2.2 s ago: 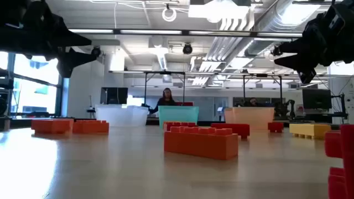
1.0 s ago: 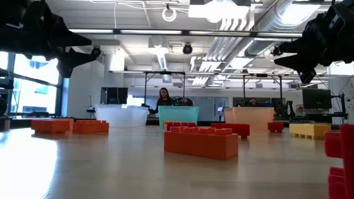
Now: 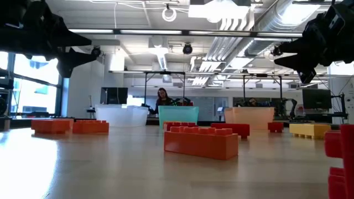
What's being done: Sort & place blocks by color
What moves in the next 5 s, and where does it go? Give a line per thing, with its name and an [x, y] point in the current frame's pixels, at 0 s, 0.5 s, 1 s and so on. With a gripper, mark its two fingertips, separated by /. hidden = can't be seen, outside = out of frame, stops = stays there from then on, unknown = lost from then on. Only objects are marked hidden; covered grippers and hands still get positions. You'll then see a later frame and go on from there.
robot's left gripper: [97, 58]/[93, 44] [97, 58]/[93, 44] [97, 58]/[93, 44] [97, 58]/[93, 44] [97, 59]/[94, 42] [96, 28]/[90, 9] [99, 26]/[98, 11] [100, 63]/[106, 51] [115, 66]/[122, 49] [108, 76]/[119, 66] [101, 102]/[114, 97]

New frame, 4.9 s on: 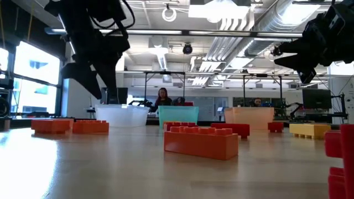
orange toy block: [91, 127] [91, 127] [90, 127] [91, 127] [103, 104] [122, 79] [121, 85] [119, 102] [118, 108] [120, 120] [121, 124]
robot's left gripper: [102, 99]/[115, 94] [94, 115]/[107, 114] [87, 128]/[100, 130] [91, 131]/[96, 132] [108, 108]/[111, 108] [126, 78]/[129, 77] [121, 86]/[125, 86] [120, 103]/[124, 103] [118, 109]/[124, 108] [116, 110]/[125, 108] [124, 105]/[132, 102]

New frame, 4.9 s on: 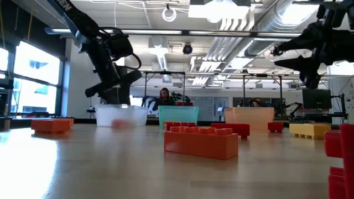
red toy block: [230, 131] [230, 131] [230, 131] [230, 131] [230, 131] [230, 131] [230, 131] [230, 131] [229, 129] [222, 92] [228, 72]
robot's left gripper: [120, 108]/[129, 105] [128, 86]/[136, 81] [127, 61]/[134, 54] [128, 59]/[134, 53] [120, 68]/[126, 62] [120, 68]/[126, 62] [120, 68]/[125, 62] [118, 69]/[124, 64] [115, 72]/[120, 67] [114, 72]/[118, 67] [121, 67]/[124, 62]
robot's right gripper: [277, 50]/[275, 63] [275, 24]/[271, 38] outside/[275, 12] [255, 5]/[253, 18] [239, 20]/[238, 32] [231, 61]/[231, 68] [229, 104]/[230, 108] [236, 133]/[236, 131] [236, 132]/[238, 133] [222, 98]/[227, 101] [223, 59]/[229, 63]

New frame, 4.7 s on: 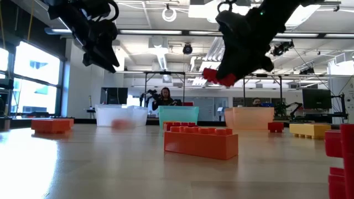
red toy block: [219, 77] [235, 69] [247, 72] [252, 94] [256, 109] [259, 120] [261, 125] stops
robot's left gripper: [115, 71]/[119, 66] [123, 66]/[126, 60] [122, 66]/[126, 59] [122, 66]/[126, 59] [123, 65]/[127, 59] [123, 63]/[126, 56] [106, 60]/[110, 53] [75, 54]/[82, 49] [54, 49]/[61, 41] [20, 54]/[27, 48] outside
robot's right gripper: [219, 78]/[224, 82] [229, 58]/[235, 60] [246, 77]/[252, 77] [250, 99]/[255, 98] [253, 114]/[258, 113] [252, 116]/[260, 114] [246, 107]/[252, 105] [240, 90]/[246, 89] [237, 81]/[243, 80] [233, 71]/[239, 72] [232, 68]/[239, 69]

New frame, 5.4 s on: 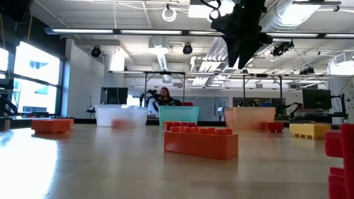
yellow toy block: hidden hidden hidden hidden hidden hidden hidden [125, 57] [146, 62] [159, 59] [165, 52]
robot's left gripper: outside outside outside outside outside outside [87, 78]/[90, 73] [142, 61]/[147, 56] [156, 65]/[160, 61] [160, 63]/[164, 60] [168, 53]/[171, 49]
robot's right gripper: [232, 67]/[240, 68] [232, 67]/[239, 68] [232, 67]/[240, 68] [232, 67]/[240, 69] [232, 67]/[240, 69] [232, 67]/[240, 68] [233, 66]/[240, 68] [231, 68]/[239, 69] [232, 72]/[239, 72] [228, 73]/[235, 73] [216, 70]/[223, 71]

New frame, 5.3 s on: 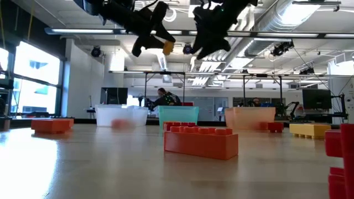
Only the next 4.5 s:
yellow toy block: [169, 47] [171, 40] [172, 34] [174, 31] [175, 32] [180, 41] [190, 54] [190, 74] [185, 93] [179, 98]
robot's left gripper: [170, 46]/[173, 42] [171, 38]/[174, 33] [173, 32]/[176, 27] [174, 29]/[178, 23] [174, 30]/[178, 24] [173, 36]/[180, 26] [169, 45]/[178, 36] [165, 53]/[174, 46] [155, 68]/[163, 62] [146, 74]/[155, 70]
robot's right gripper: [192, 54]/[197, 59] [176, 35]/[181, 41] [174, 30]/[180, 36] [171, 31]/[176, 37] [171, 35]/[174, 39] [177, 46]/[179, 48] [188, 60]/[191, 61] [188, 79]/[191, 80] [184, 100]/[187, 101] [178, 104]/[182, 105]

